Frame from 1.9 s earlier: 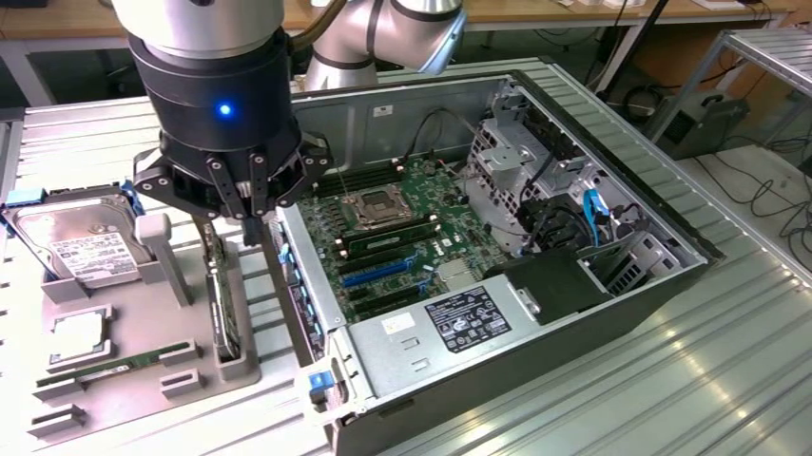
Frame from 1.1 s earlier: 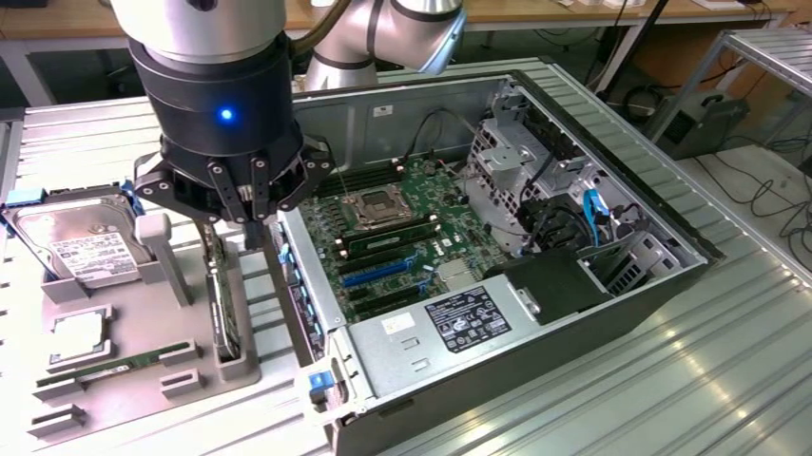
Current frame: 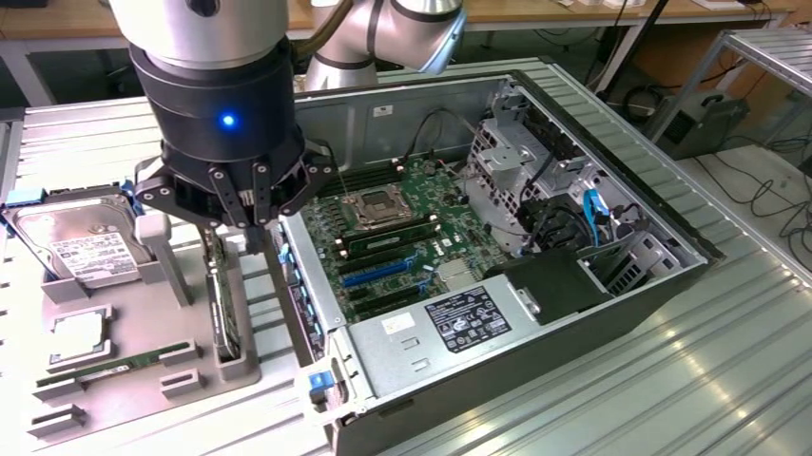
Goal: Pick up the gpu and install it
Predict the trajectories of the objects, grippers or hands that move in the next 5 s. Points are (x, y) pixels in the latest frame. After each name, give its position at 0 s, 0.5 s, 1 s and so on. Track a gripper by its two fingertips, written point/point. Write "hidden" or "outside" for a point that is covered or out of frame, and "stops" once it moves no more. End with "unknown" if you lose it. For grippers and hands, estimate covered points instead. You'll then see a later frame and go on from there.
gripper: (260, 245)/(260, 245) (261, 246)/(260, 247) (261, 248)/(261, 248) (262, 250)/(261, 251) (263, 252)/(262, 252) (263, 254)/(262, 254) (264, 256)/(263, 256) (264, 258)/(264, 258) stops

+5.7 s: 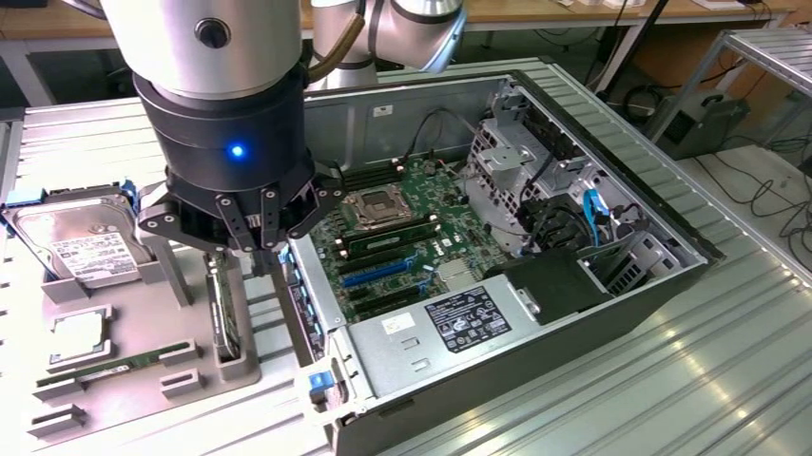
gripper: (267, 266)/(266, 266) (268, 268)/(267, 268) (268, 270)/(267, 270) (269, 272)/(268, 272) (269, 274)/(268, 274) (270, 275)/(269, 276) (270, 277)/(270, 277) (271, 279)/(270, 279) stops

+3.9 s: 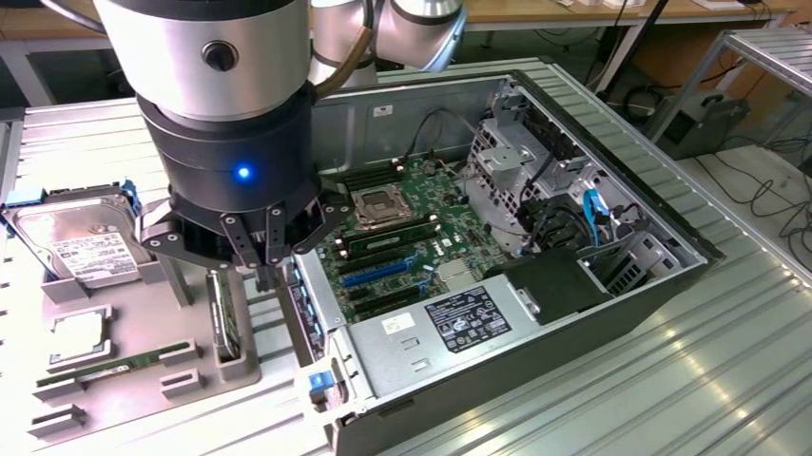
gripper: (271, 281)/(271, 281) (272, 283)/(271, 283) (273, 285)/(272, 285) (273, 287)/(272, 287) (274, 289)/(273, 290) (275, 292)/(274, 292) (275, 294)/(275, 294) (276, 296)/(275, 296) stops

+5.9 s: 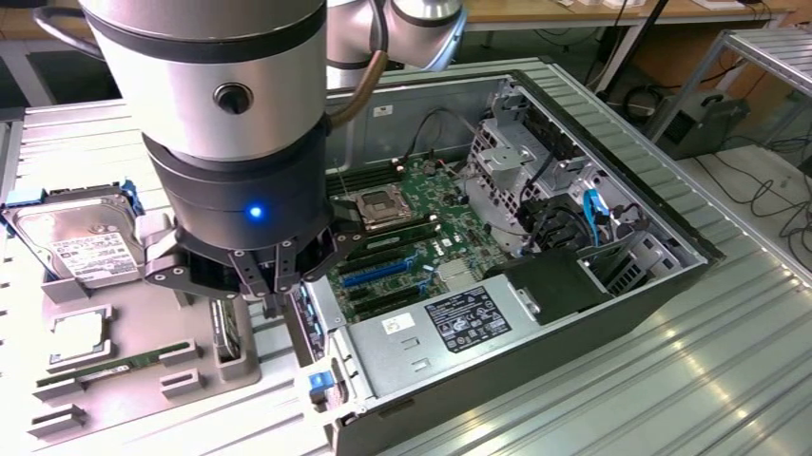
gripper: (279, 306)/(279, 307) (280, 308)/(279, 308) (281, 310)/(280, 310) (281, 312)/(280, 312) (282, 314)/(281, 314) (282, 316)/(282, 316) (283, 319)/(282, 319) (284, 320)/(283, 321) stops

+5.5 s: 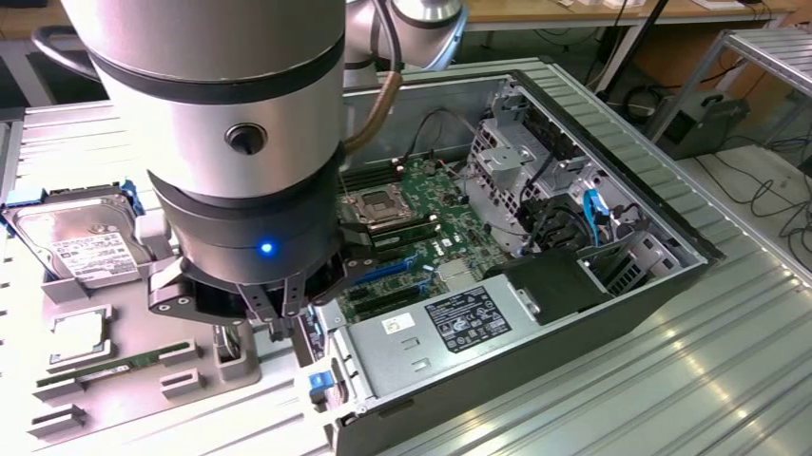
gripper: (286, 328)/(285, 329) (287, 330)/(286, 330) (287, 331)/(286, 331) (288, 335)/(287, 335) (289, 337)/(288, 337) (289, 339)/(289, 340) (290, 342)/(290, 343) (290, 343)/(289, 344) (282, 328)/(282, 328) (271, 310)/(270, 310) (268, 306)/(267, 306)

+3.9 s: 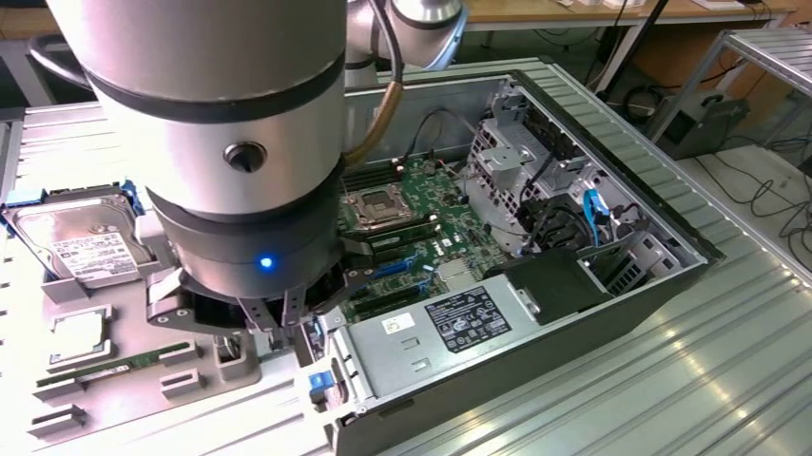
gripper: (284, 332)/(283, 332) (272, 312)/(272, 312) (268, 306)/(267, 306) (268, 306)/(267, 306) (268, 306)/(267, 306) (268, 306)/(266, 306) (281, 303)/(254, 310) (289, 300)/(245, 311) stops

